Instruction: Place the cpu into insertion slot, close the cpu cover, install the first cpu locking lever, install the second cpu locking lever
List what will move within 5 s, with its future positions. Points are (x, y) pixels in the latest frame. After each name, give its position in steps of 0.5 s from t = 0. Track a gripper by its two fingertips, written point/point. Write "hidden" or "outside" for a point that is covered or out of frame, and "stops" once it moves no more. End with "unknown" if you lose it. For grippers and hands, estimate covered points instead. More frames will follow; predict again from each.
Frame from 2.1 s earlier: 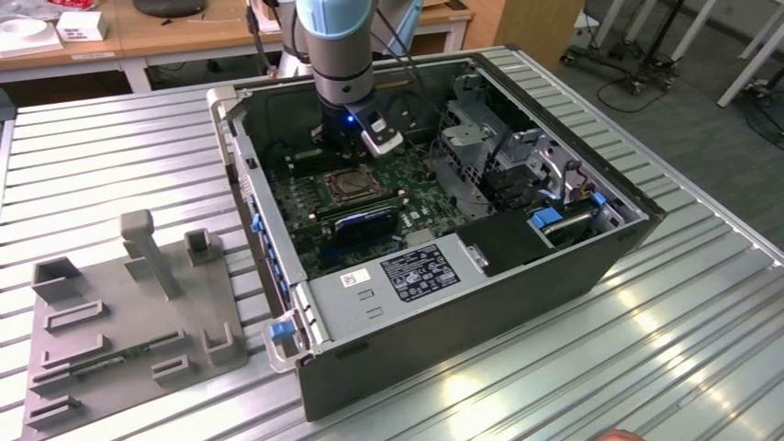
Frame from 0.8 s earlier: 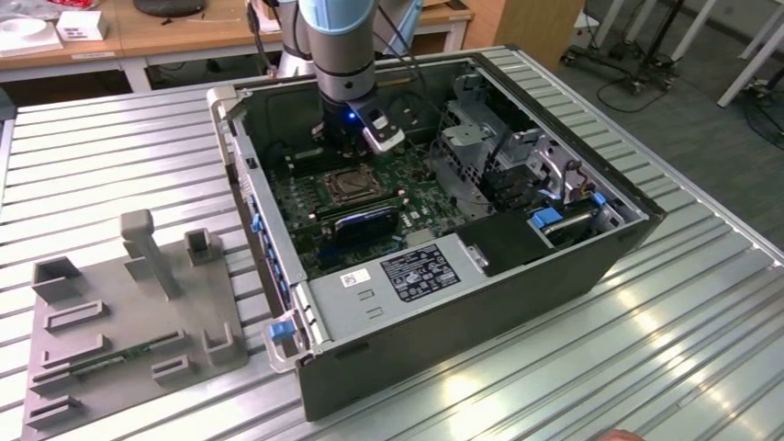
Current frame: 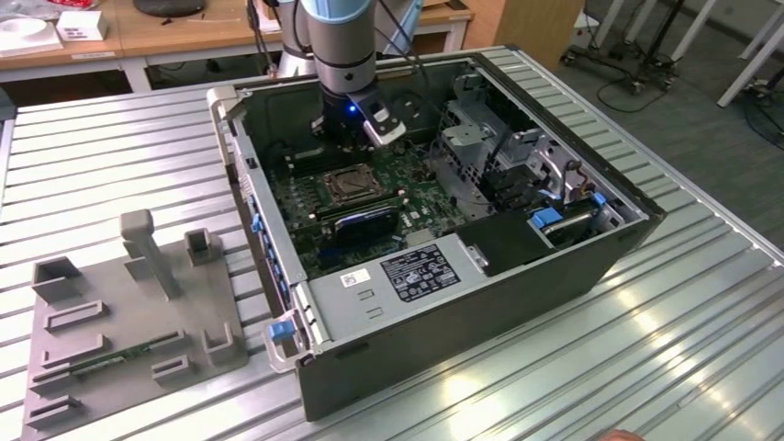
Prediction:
gripper: (358, 159)/(358, 159) (358, 156)/(358, 156) (358, 155)/(358, 155) (358, 156)/(358, 156) (356, 157)/(356, 157) (355, 161)/(355, 161) (354, 169)/(354, 169) (353, 172)/(353, 172) (354, 174)/(354, 174) (356, 178)/(356, 178) (357, 180)/(357, 180)

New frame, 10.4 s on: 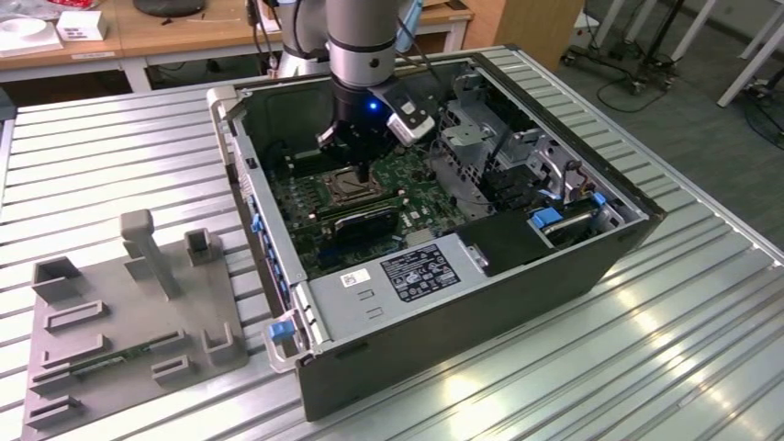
gripper: (364, 182)/(364, 182) (365, 182)/(365, 182) (362, 183)/(362, 183) (358, 185)/(358, 185) (357, 187)/(357, 187) (354, 188)/(354, 188) (350, 190)/(350, 190) (348, 194)/(347, 194) (346, 197)/(346, 197) stops

